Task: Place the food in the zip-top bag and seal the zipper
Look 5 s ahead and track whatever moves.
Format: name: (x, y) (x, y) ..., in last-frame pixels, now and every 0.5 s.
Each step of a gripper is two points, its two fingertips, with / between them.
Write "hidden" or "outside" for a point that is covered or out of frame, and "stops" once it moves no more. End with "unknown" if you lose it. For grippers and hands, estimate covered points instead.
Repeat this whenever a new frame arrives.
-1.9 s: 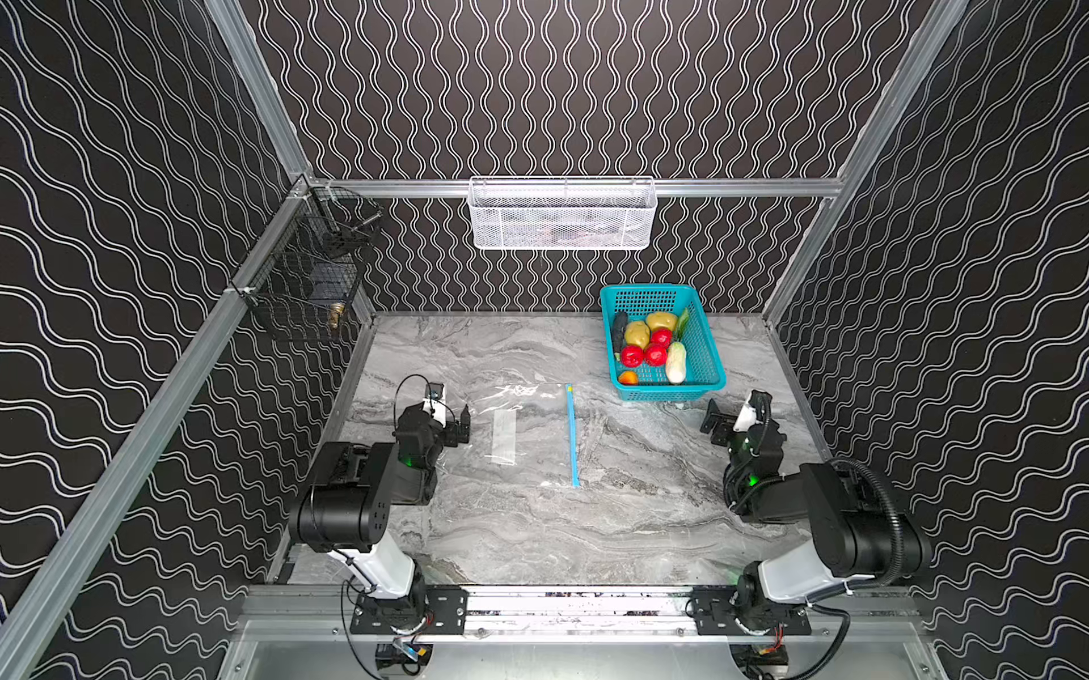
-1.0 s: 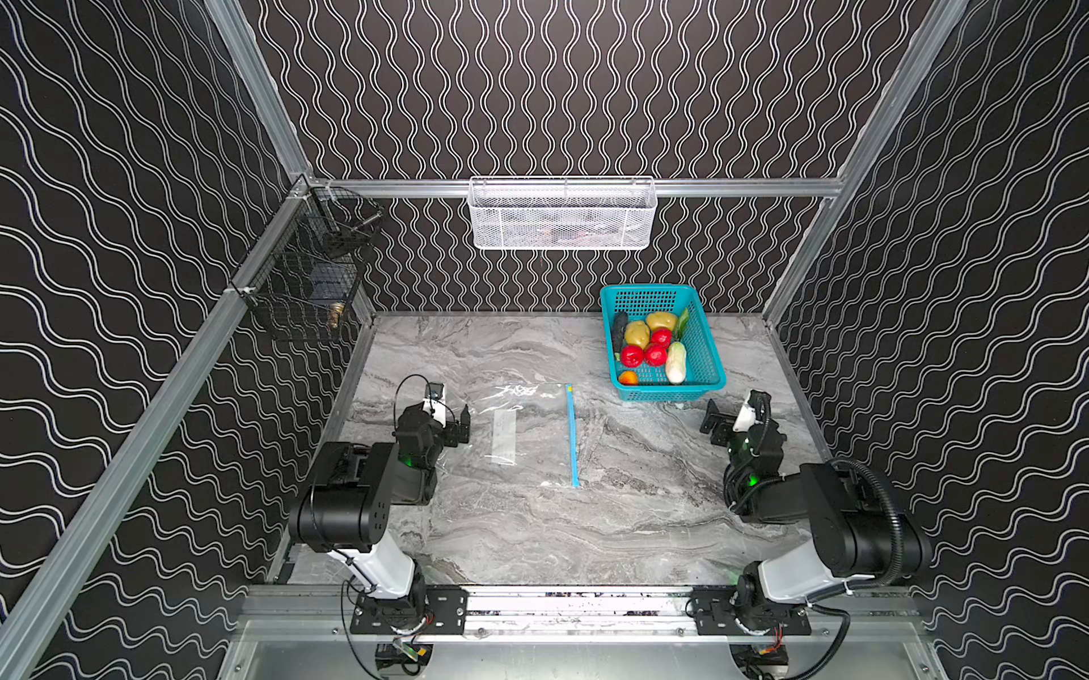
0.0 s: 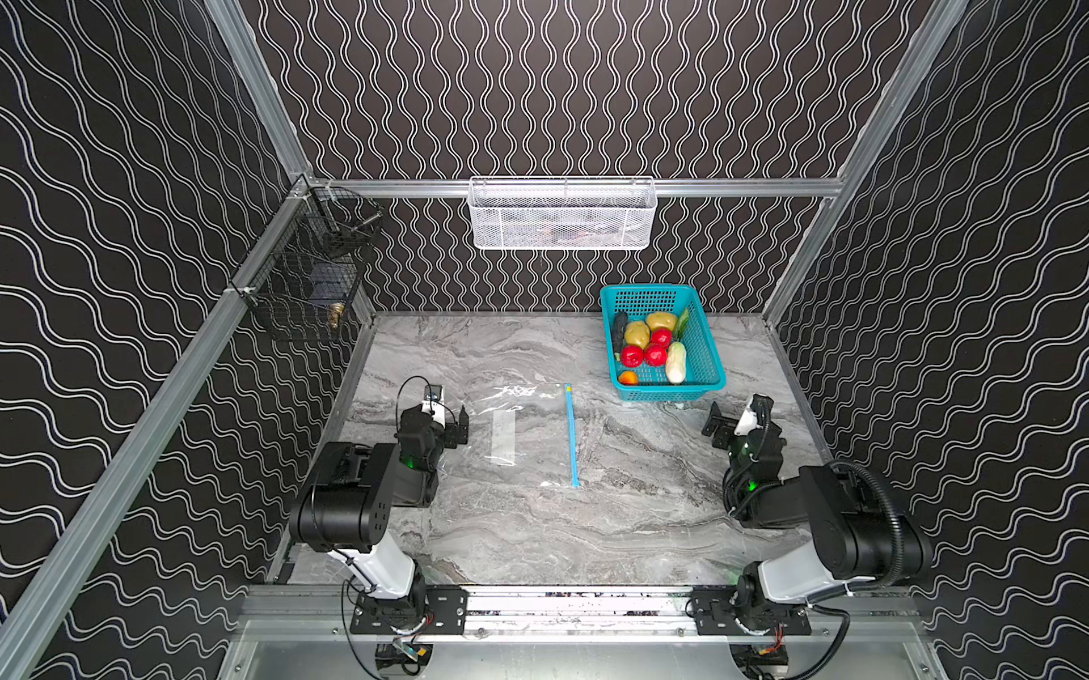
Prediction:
clear zip-top bag with blue zipper: (512, 437) (507, 435) (507, 435) (507, 435) (507, 435) (507, 435) (507, 435) (501, 433) (486, 428) stops
left gripper: (429, 405)/(465, 406) (419, 401)/(454, 401) (420, 354)/(456, 356) (465, 366)/(493, 368) (520, 392)/(540, 395) (566, 415)/(578, 419) (568, 424)/(583, 429) (565, 428)/(581, 431) (553, 424)/(570, 427) (547, 419)/(564, 422) (549, 408)/(562, 409)
right gripper: (713, 403)/(745, 410) (725, 399)/(755, 410) (728, 382)/(755, 390) (727, 385)/(753, 392) (725, 392)/(750, 400) (723, 398)/(747, 406) (721, 398)/(745, 406) (720, 398)/(744, 406) (721, 396)/(744, 405) (718, 392)/(733, 407) (678, 389)/(684, 409)

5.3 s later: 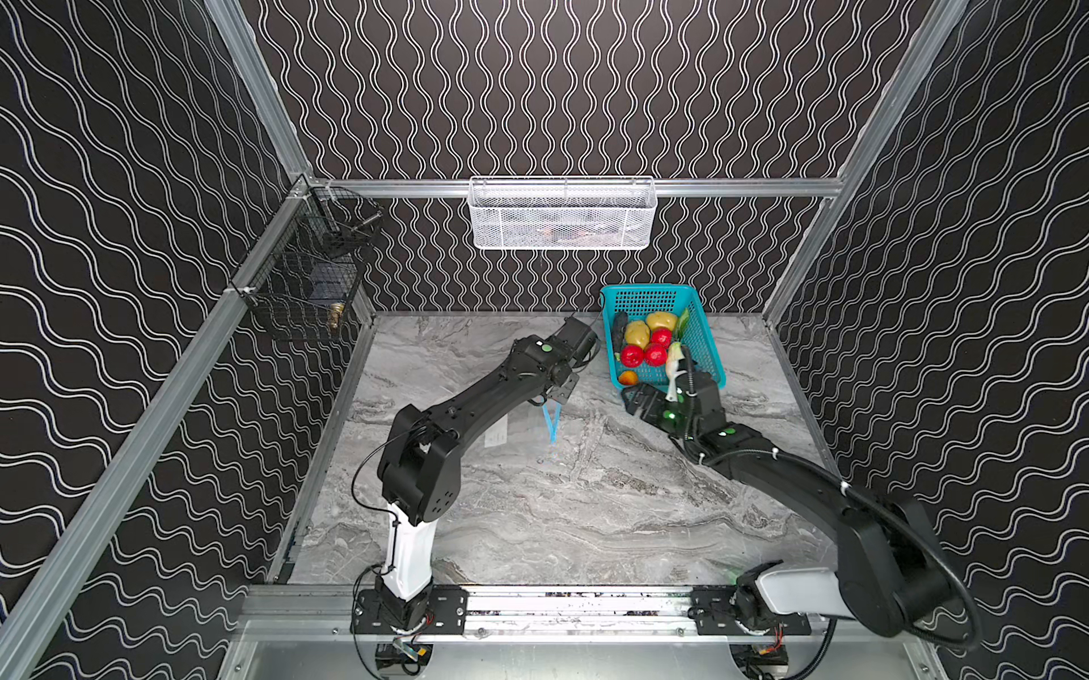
clear zip-top bag with blue zipper: (493, 422) (493, 422) (490, 423) (488, 423) (495, 423) (502, 423) (508, 423) (510, 419) (501, 396) (487, 376) (476, 368)
left gripper: (551, 399)/(558, 401) (544, 394)/(550, 396) (538, 398)/(543, 399) (536, 398)/(541, 399) (541, 398)/(546, 399) (545, 401)/(550, 402) (544, 407)/(549, 409) (536, 407)/(541, 409) (511, 380)/(516, 382) (501, 364)/(506, 366) (507, 363)/(512, 365)
right gripper: (626, 389)/(633, 408) (575, 384)/(578, 401) (568, 388)/(567, 405) (565, 389)/(561, 406) (561, 393)/(558, 406) (559, 394)/(557, 405) (558, 397)/(557, 405) (557, 398)/(557, 403) (551, 390)/(551, 393) (550, 379)/(550, 383) (540, 362)/(540, 366)

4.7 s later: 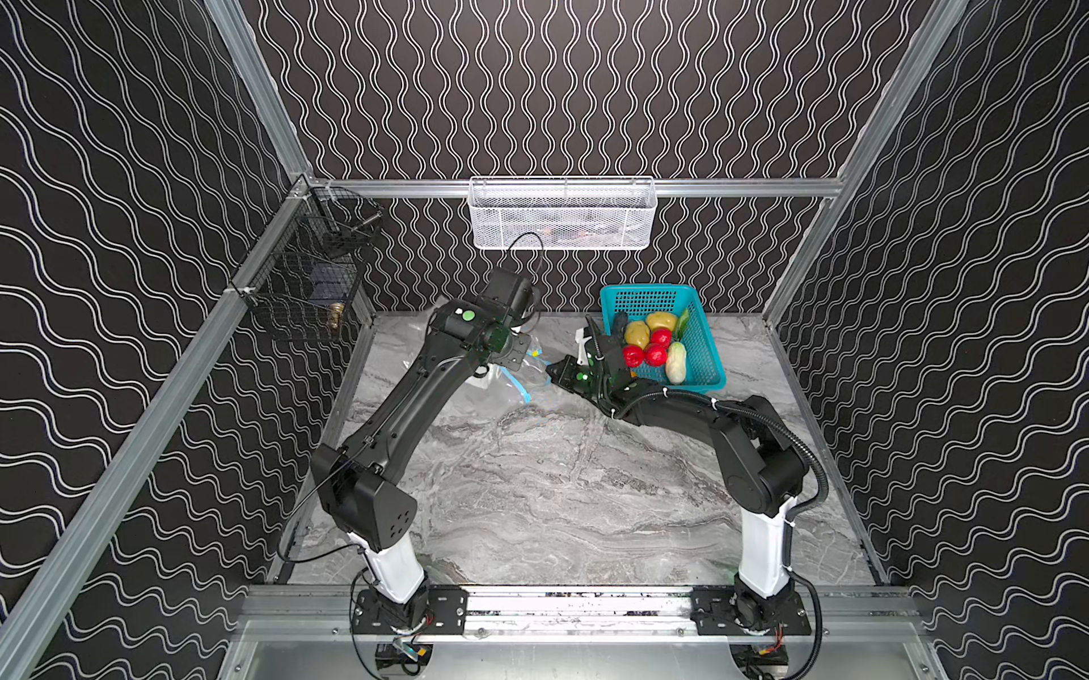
left gripper: (502, 360)/(507, 362) (510, 363)/(515, 365) (517, 364)/(522, 366) (531, 372)/(536, 373) stops
right gripper: (546, 367)/(546, 371) (537, 358)/(537, 362) (544, 347)/(543, 354) (583, 333)/(581, 347) (624, 319)/(620, 340) (638, 324)/(636, 346) (634, 331)/(636, 352) (631, 335)/(636, 354) (628, 339)/(636, 356) stops

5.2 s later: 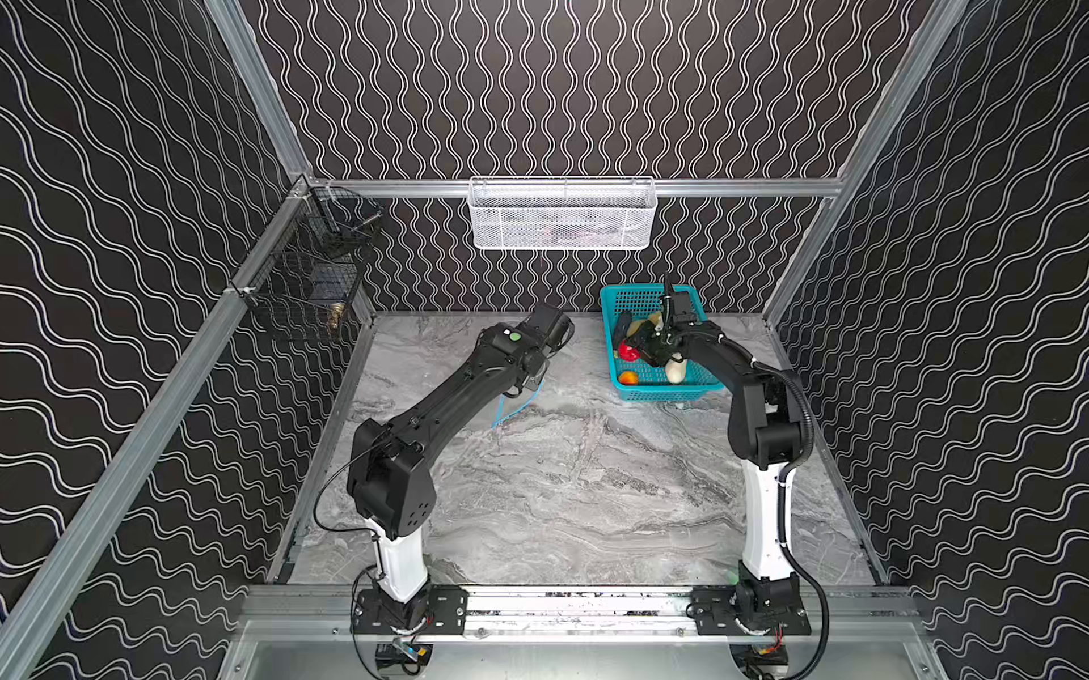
red tomato: (628, 350) (634, 347) (633, 343) (631, 342) (628, 344) (609, 347) (584, 350) (558, 360) (543, 370) (534, 376) (528, 378)
right gripper: (621, 342)/(635, 355) (632, 337)/(642, 354) (635, 335)/(643, 352) (635, 335)/(643, 352) (633, 337)/(640, 352) (614, 340)/(619, 355) (588, 344)/(593, 359) (562, 355)/(565, 369) (546, 363)/(551, 377) (538, 368)/(543, 381) (535, 366)/(540, 385)

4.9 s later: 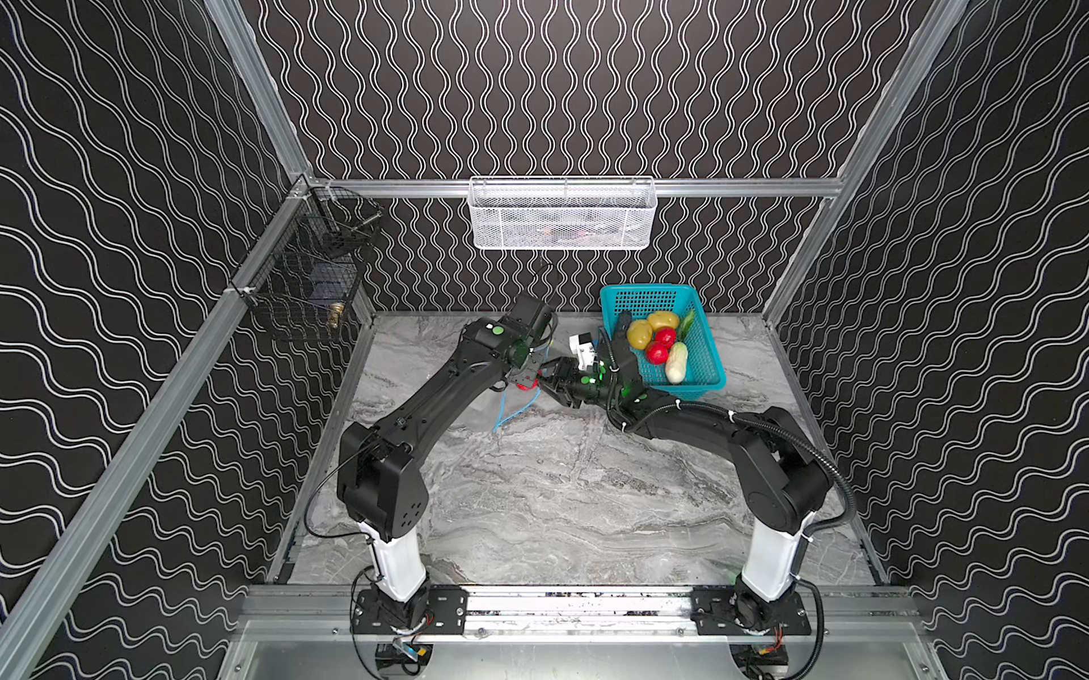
clear zip-top bag with blue zipper: (480, 377) (482, 377) (487, 377) (487, 371) (482, 360) (479, 349) (480, 333) (490, 350) (482, 360) stops
red tomato: (528, 377) (525, 381) (505, 393) (505, 382) (504, 371) (487, 359) (449, 340) (459, 362) (449, 371) stops
left gripper: (519, 369)/(524, 371) (517, 367)/(522, 369) (516, 367)/(521, 369) (514, 359)/(519, 360) (514, 350)/(519, 352) (516, 343)/(521, 345) (526, 335)/(531, 337) (536, 348)/(541, 350) (533, 355)/(538, 357) (522, 358)/(527, 359) (518, 360)/(523, 362)
right gripper: (534, 369)/(539, 384) (539, 357)/(541, 387) (539, 355)/(539, 386) (536, 352)/(539, 379) (534, 347)/(538, 357) (527, 354)/(528, 359) (529, 352)/(531, 357) (543, 350)/(544, 357) (560, 335)/(556, 348) (593, 318)/(590, 333) (618, 314)/(615, 332)

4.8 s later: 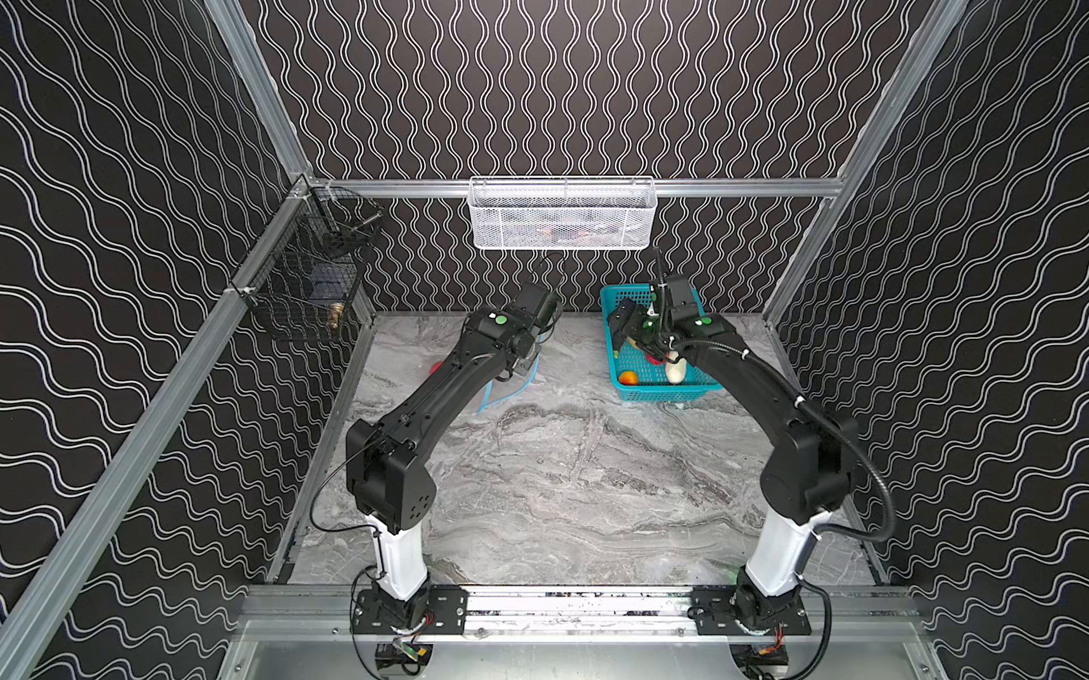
right gripper: (614, 313)/(611, 330) (625, 317)/(622, 335) (637, 321)/(635, 341) (647, 325)/(647, 345) (648, 330)/(653, 349) (648, 334)/(657, 352) (647, 340)/(662, 359) (648, 344)/(665, 362) (652, 342)/(667, 359) stops

